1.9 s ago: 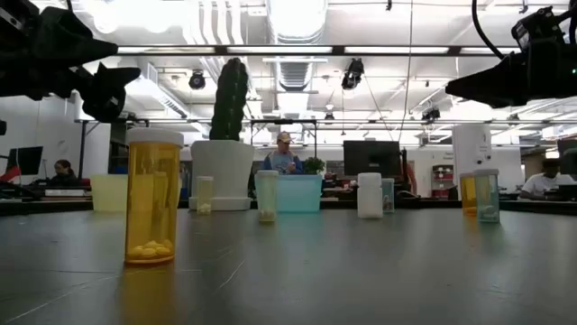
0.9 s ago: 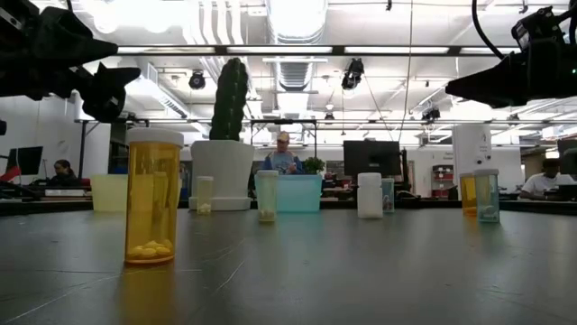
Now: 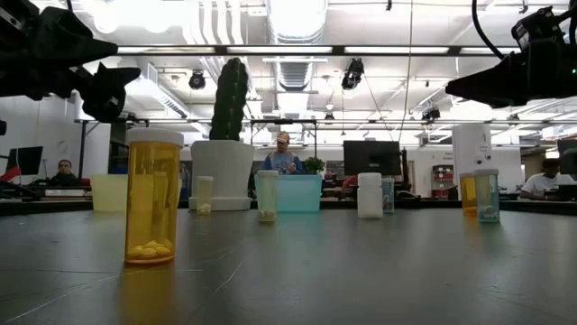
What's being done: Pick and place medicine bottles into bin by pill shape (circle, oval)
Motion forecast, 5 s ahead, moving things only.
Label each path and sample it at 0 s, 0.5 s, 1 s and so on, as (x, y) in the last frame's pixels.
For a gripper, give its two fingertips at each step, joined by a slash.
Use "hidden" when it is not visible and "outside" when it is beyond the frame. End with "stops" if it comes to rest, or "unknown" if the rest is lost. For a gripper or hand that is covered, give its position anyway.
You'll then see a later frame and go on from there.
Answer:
left gripper: (118, 48)/(141, 71) (118, 48)/(141, 71) outside outside outside (141, 0)/(151, 6) (138, 0)/(147, 6) outside outside outside outside
right gripper: (447, 84)/(445, 90) (447, 84)/(445, 90) (446, 81)/(445, 97) (445, 78)/(445, 103) (437, 48)/(437, 72) (428, 19)/(430, 42) (397, 13)/(403, 33) (360, 21)/(371, 37) (337, 44)/(351, 55) (354, 117)/(370, 122) (368, 155)/(385, 156)

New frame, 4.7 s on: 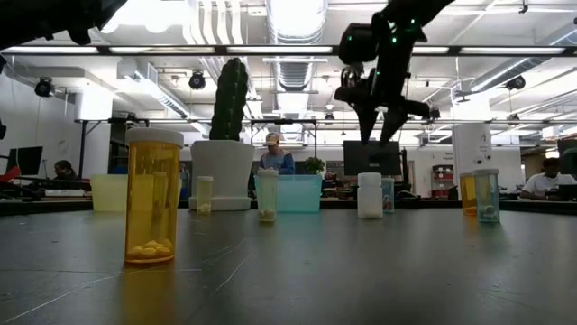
small translucent blue pill bottle: (387, 196) (387, 196) (388, 196) (388, 195) (372, 164) (345, 123) (325, 105) (298, 109) (300, 143) (300, 171) hidden
right gripper: (364, 144)/(381, 146) (371, 162)/(388, 162) (378, 180)/(394, 178) (382, 187)/(395, 184) (367, 156)/(379, 154) (341, 113)/(353, 114) (323, 95)/(334, 99) (298, 99)/(308, 105) (299, 133)/(308, 136) (296, 163)/(306, 163) (295, 176)/(306, 176)

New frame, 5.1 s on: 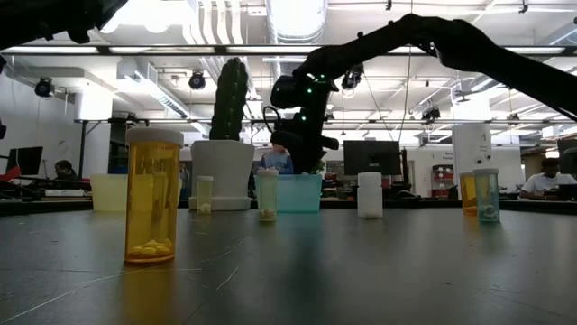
left gripper: outside outside outside outside (129, 0)/(140, 5) (130, 0)/(155, 4) (154, 0)/(180, 9) (191, 0)/(212, 24) outside outside outside
right gripper: (296, 179)/(307, 179) (294, 178)/(309, 178) (292, 165)/(304, 165) (296, 116)/(308, 119) (314, 76)/(325, 83) (323, 54)/(328, 66) (364, 29)/(361, 39) (395, 21)/(391, 33) (401, 21)/(396, 33) (403, 18)/(398, 30) (403, 17)/(398, 29)

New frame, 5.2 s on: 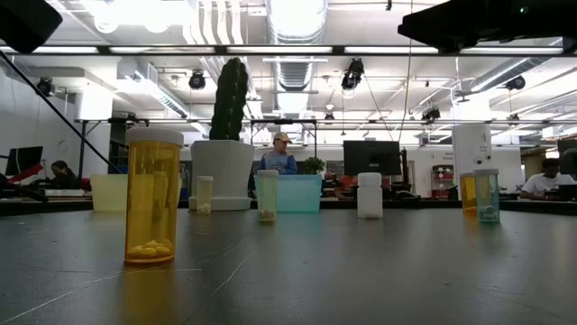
translucent pink pill bottle: hidden hidden hidden hidden (24, 112) (115, 105) (129, 125) hidden hidden hidden hidden
left gripper: outside outside outside outside (20, 85)/(26, 82) (104, 90)/(120, 91) (125, 121)/(137, 122) (143, 161)/(153, 161) (151, 175)/(162, 175) (151, 179)/(162, 179) (149, 179)/(166, 179)
right gripper: (403, 17)/(398, 29) (403, 18)/(398, 30) (403, 20)/(398, 32) (403, 21)/(398, 33) (403, 22)/(398, 34) (403, 22)/(397, 35) (402, 25)/(397, 37) (400, 31)/(396, 40) stops

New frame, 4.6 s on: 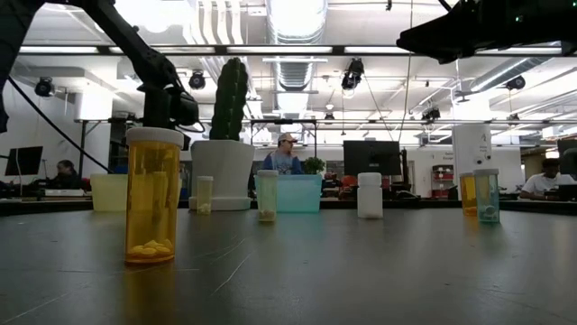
left gripper: (151, 179)/(163, 179) (148, 179)/(166, 179) (146, 171)/(164, 171) (140, 134)/(156, 133) (153, 84)/(171, 87) (171, 31)/(193, 39) (179, 0)/(202, 10) (172, 0)/(194, 8) (167, 0)/(188, 6) stops
right gripper: (400, 33)/(396, 43) (400, 33)/(396, 43) (400, 33)/(396, 43) (400, 33)/(396, 43) (398, 30)/(395, 44) (396, 26)/(394, 44) (382, 26)/(382, 46) (349, 34)/(355, 52) (343, 72)/(355, 84) (355, 129)/(374, 134) (352, 159)/(379, 161)

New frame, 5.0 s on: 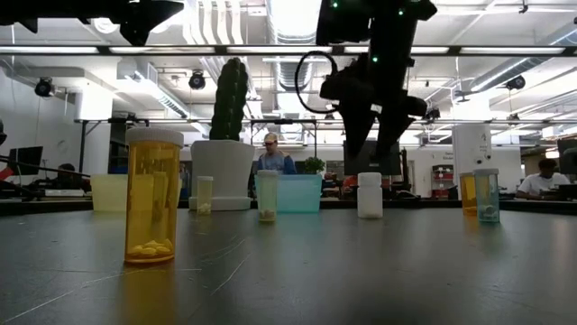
white pill bottle: (370, 195) (370, 195) (370, 195) (364, 162) (328, 128) (293, 108) (295, 135) hidden hidden hidden hidden
right gripper: (352, 159)/(379, 161) (357, 187)/(383, 185) (361, 186)/(378, 184) (356, 152)/(372, 150) (321, 118)/(336, 118) (287, 98)/(301, 100) (290, 130)/(304, 130) (294, 150)/(308, 150) (299, 170)/(312, 170) (301, 182)/(315, 182) (298, 182)/(316, 182)

